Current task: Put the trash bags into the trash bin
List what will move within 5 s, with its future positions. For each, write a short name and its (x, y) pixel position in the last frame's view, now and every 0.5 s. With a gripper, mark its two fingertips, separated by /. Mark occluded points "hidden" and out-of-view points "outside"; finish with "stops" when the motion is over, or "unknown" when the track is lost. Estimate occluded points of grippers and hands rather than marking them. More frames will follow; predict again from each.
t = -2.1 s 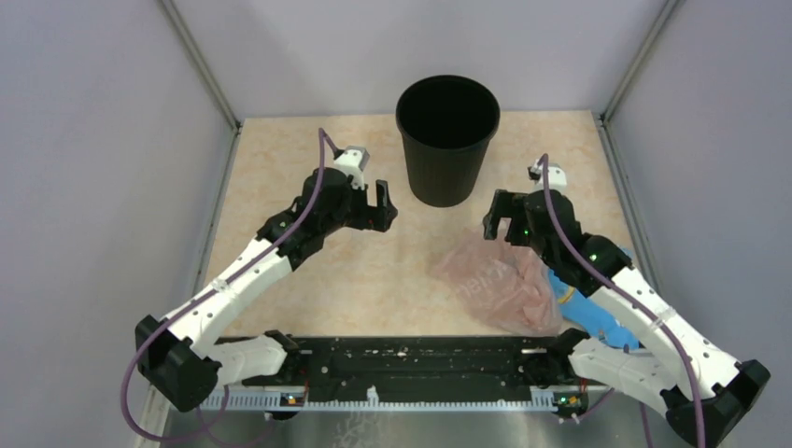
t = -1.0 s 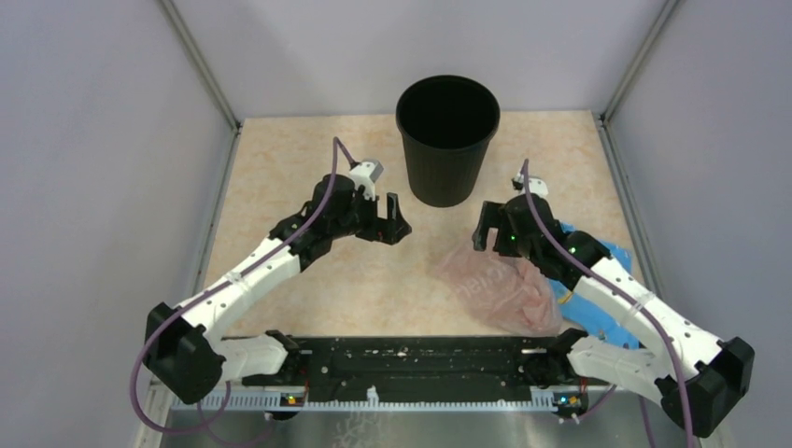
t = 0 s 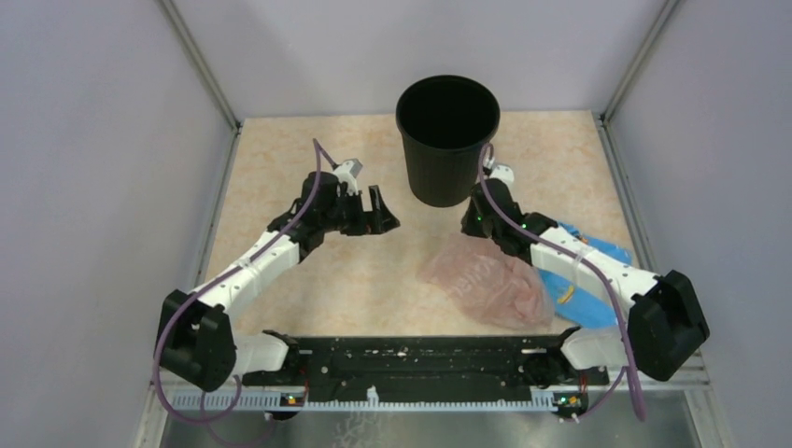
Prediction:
pink plastic trash bag: (490, 281) (406, 230) (418, 242) (432, 237) (439, 238) (443, 238) (445, 236) (437, 230) (421, 224) (415, 229) (404, 231)
robot's left gripper: (373, 225)/(399, 223) (358, 228)/(382, 223) (356, 244)/(378, 242) (366, 236)/(386, 238) (397, 208)/(416, 215) (410, 204)/(423, 208) (411, 202)/(423, 205) (385, 207)/(385, 207) (365, 197)/(365, 197) (364, 203)/(364, 203) (349, 200)/(349, 200)
robot's right gripper: (463, 219)/(463, 219) (404, 218)/(404, 217) (448, 277)/(449, 276) (459, 273)/(460, 273) (465, 274)/(466, 274) (468, 276)/(469, 276) (470, 277)/(470, 277) (487, 263)/(487, 263) (460, 239)/(479, 236) (451, 234)/(467, 232) (438, 234)/(463, 230)

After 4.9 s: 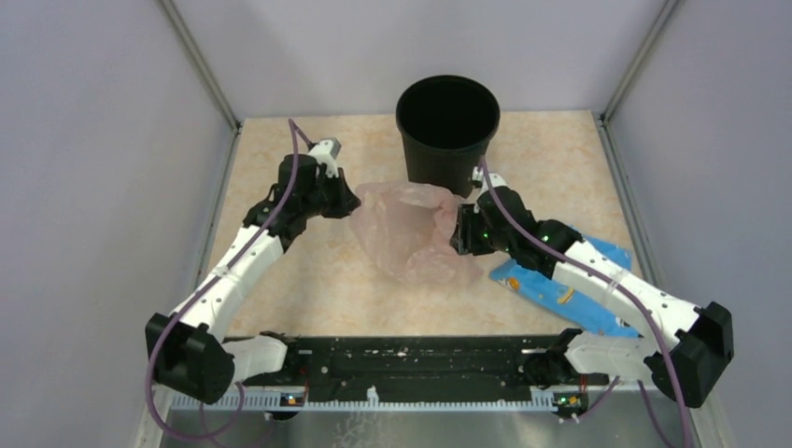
pink plastic trash bag: (413, 230) (377, 232) (376, 232) (390, 230) (399, 228) (401, 228) (401, 224) (394, 97) (380, 65) (378, 59) (392, 118)
black trash bin: (447, 136) (447, 136) (472, 128) (519, 120) stops
robot's left gripper: (359, 202)/(359, 202) (320, 207)/(320, 207) (327, 216)/(327, 216) (347, 219)/(347, 219) (358, 213)/(358, 213) (358, 214)/(358, 214) (357, 216)/(357, 216) (358, 63)/(358, 63) (354, 142)/(354, 142) (284, 54)/(284, 54) (350, 200)/(350, 200)
robot's right gripper: (452, 240)/(467, 238) (387, 182)/(417, 174) (358, 164)/(388, 157) (430, 166)/(461, 167) (414, 183)/(449, 173) (430, 241)/(462, 225) (441, 231)/(447, 228) (432, 61)/(433, 60) (397, 158)/(398, 158) (441, 27)/(442, 27) (412, 221)/(412, 221)

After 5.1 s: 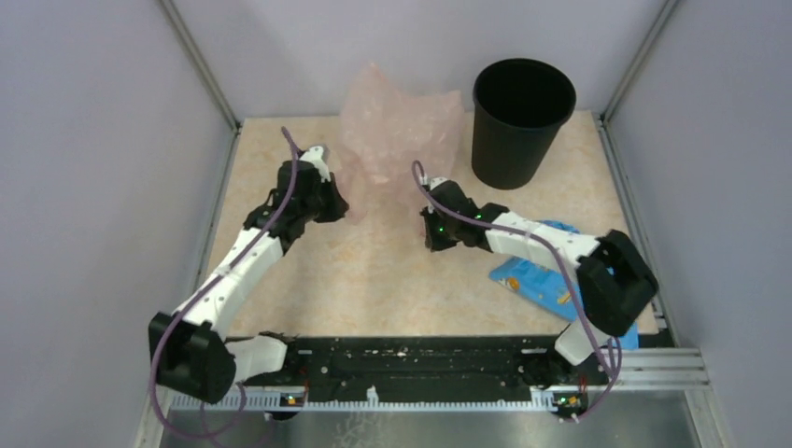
pink plastic trash bag: (396, 134) (396, 179) (393, 190) (389, 187) (388, 187) (381, 184) (359, 176) (339, 178) (334, 182) stops
black trash bin: (519, 120) (519, 120) (519, 120) (519, 120) (519, 120) (519, 120) (519, 120) (519, 120) (519, 120) (519, 120) (507, 135)
robot's left gripper: (347, 206)/(347, 206) (330, 166)/(330, 166) (319, 178)/(339, 178) (306, 189)/(323, 188) (297, 189)/(315, 187) (313, 171)/(313, 171) (289, 132)/(289, 132) (286, 128)/(286, 128) (288, 130)/(288, 130) (287, 130)/(287, 130) (275, 117)/(275, 117)
robot's right gripper: (426, 242)/(427, 242) (438, 187)/(438, 187) (433, 182)/(433, 182) (435, 176)/(435, 176) (436, 173)/(437, 173) (437, 172)/(438, 171) (426, 167)/(455, 158) (456, 133)/(493, 127) (469, 118)/(495, 110) (477, 120)/(486, 116) (465, 128)/(467, 127)

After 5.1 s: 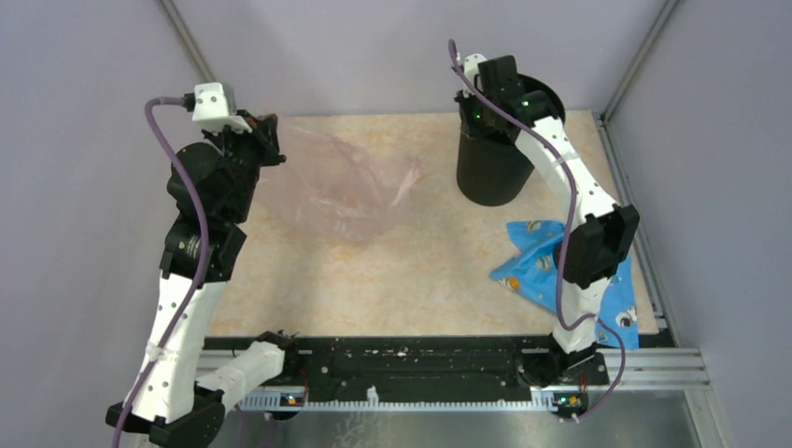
pink plastic trash bag: (330, 184) (308, 194) (304, 193) (300, 193) (297, 193) (297, 193) (293, 195) (291, 198) (293, 193) (327, 158) (407, 112)
black trash bin: (505, 137) (456, 163) (437, 174) (431, 177) stops
robot's left gripper: (274, 115)/(274, 115) (265, 105)/(265, 105) (256, 103)/(256, 103) (247, 105)/(247, 105) (243, 103)/(243, 103) (242, 98)/(242, 98) (242, 96)/(242, 96) (241, 94)/(241, 94) (244, 93)/(244, 93) (270, 73)/(270, 73) (303, 56)/(303, 56)
robot's right gripper: (463, 129)/(465, 129) (422, 158)/(423, 157) (399, 182)/(402, 180) (383, 199)/(400, 191) (384, 181)/(411, 171) (375, 177)/(409, 162) (374, 193)/(412, 178) (367, 208)/(400, 195) (364, 169)/(364, 169) (386, 83)/(387, 82) outside

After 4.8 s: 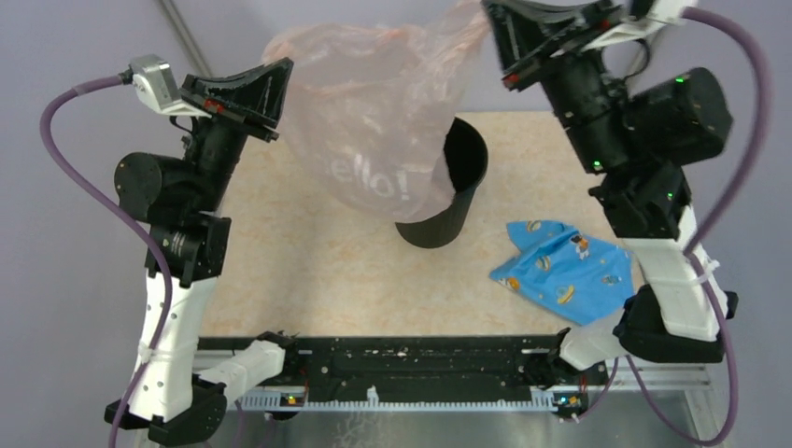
pink plastic trash bag: (371, 111) (476, 114) (446, 126) (427, 127) (412, 126) (417, 132) (419, 132) (420, 131) (406, 135) (398, 143) (398, 145)
robot's left gripper: (288, 57)/(288, 57) (332, 64)/(332, 64) (313, 78)/(313, 78) (291, 77)/(291, 77) (292, 74)/(292, 74) (312, 80)/(312, 80) (312, 79)/(312, 79) (314, 81)/(314, 81) (323, 83)/(323, 83) (332, 86)/(332, 86) (346, 86)/(346, 86)
robot's right gripper: outside outside (403, 7)/(404, 6) (377, 11)/(378, 10) (367, 22)/(369, 21) (367, 65)/(415, 36) (458, 70)/(513, 55) (519, 100)/(546, 102) (463, 131)/(477, 131) (440, 153)/(453, 152) (444, 138)/(477, 134)

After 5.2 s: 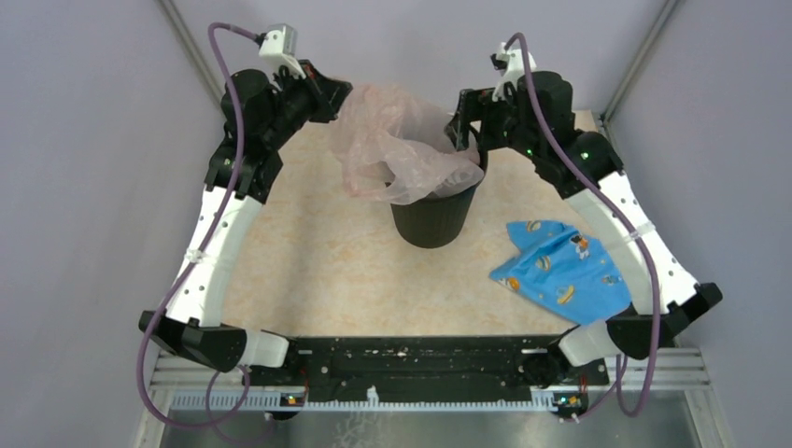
pink plastic trash bag: (398, 145) (399, 145) (400, 145) (412, 145) (412, 151) (412, 151) (426, 136) (432, 145) stops
robot's left gripper: (350, 84)/(350, 84) (354, 80)/(354, 80) (359, 81)/(359, 81) (369, 85)/(369, 85) (382, 101)/(382, 101) (386, 98)/(386, 98) (394, 77)/(394, 77) (397, 97)/(397, 97) (392, 112)/(392, 112) (402, 141)/(402, 141) (390, 135)/(390, 135)
robot's right gripper: (446, 128)/(483, 121) (441, 169)/(470, 148) (454, 166)/(459, 163) (477, 162)/(477, 162) (458, 130)/(493, 125) (394, 125)/(432, 107) (448, 112)/(453, 110) (433, 146)/(462, 138) (438, 158)/(477, 142) (477, 172)/(482, 170) (500, 113)/(501, 113)

